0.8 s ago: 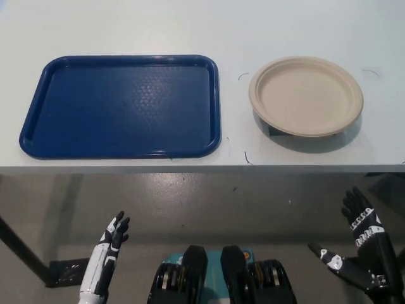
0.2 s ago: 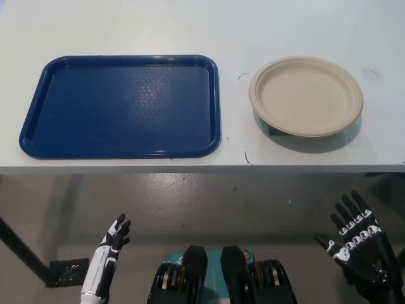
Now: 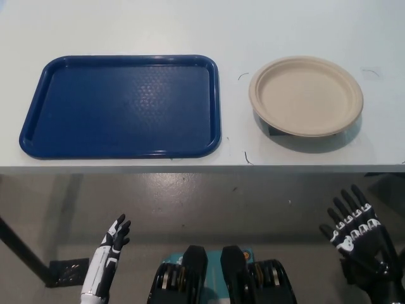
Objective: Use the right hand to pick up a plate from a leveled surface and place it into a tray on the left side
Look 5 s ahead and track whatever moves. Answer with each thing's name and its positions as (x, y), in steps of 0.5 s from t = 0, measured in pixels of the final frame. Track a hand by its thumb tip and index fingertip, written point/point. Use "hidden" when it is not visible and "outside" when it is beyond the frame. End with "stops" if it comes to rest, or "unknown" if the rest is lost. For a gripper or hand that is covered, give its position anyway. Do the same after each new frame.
beige paper plate: (306, 96) (306, 96) (306, 96) (306, 96) (306, 96) (306, 96) (306, 96) (306, 91) (306, 83) (317, 91) (329, 49)
left hand: (127, 227)/(123, 215) (127, 234)/(124, 215) (129, 232)/(126, 210) (131, 227)/(128, 204) (133, 225)/(130, 200) (135, 225)/(131, 199) (136, 225)/(132, 199) (138, 225)/(133, 199) (138, 223)/(134, 197) (137, 221)/(133, 195) (136, 219)/(132, 193)
right hand: (321, 226)/(353, 186) (333, 201)/(349, 167) (344, 170)/(342, 145) (345, 157)/(333, 139) (341, 158)/(327, 146) (337, 152)/(325, 142) (328, 133)/(319, 129) (317, 111)/(311, 114) (318, 107)/(313, 112) (333, 116)/(327, 121) (348, 85)/(343, 92)

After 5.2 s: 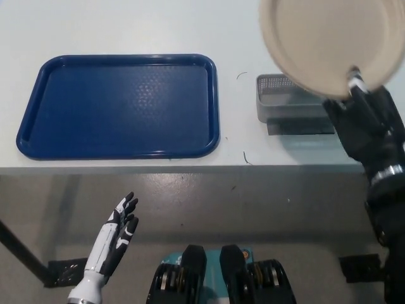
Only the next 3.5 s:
beige paper plate: (334, 27) (225, 32) (135, 61) (131, 84) (121, 85) stops
left hand: (136, 218)/(132, 193) (140, 215)/(135, 190) (143, 217)/(137, 191) (153, 213)/(145, 186) (159, 213)/(151, 186) (159, 215)/(153, 189) stops
right hand: (354, 68)/(349, 76) (254, 59)/(253, 67) (165, 87)/(170, 87) (149, 102)/(161, 91) (132, 98)/(159, 82) (173, 118)/(191, 85) (213, 187)/(231, 143) (209, 260)/(233, 200)

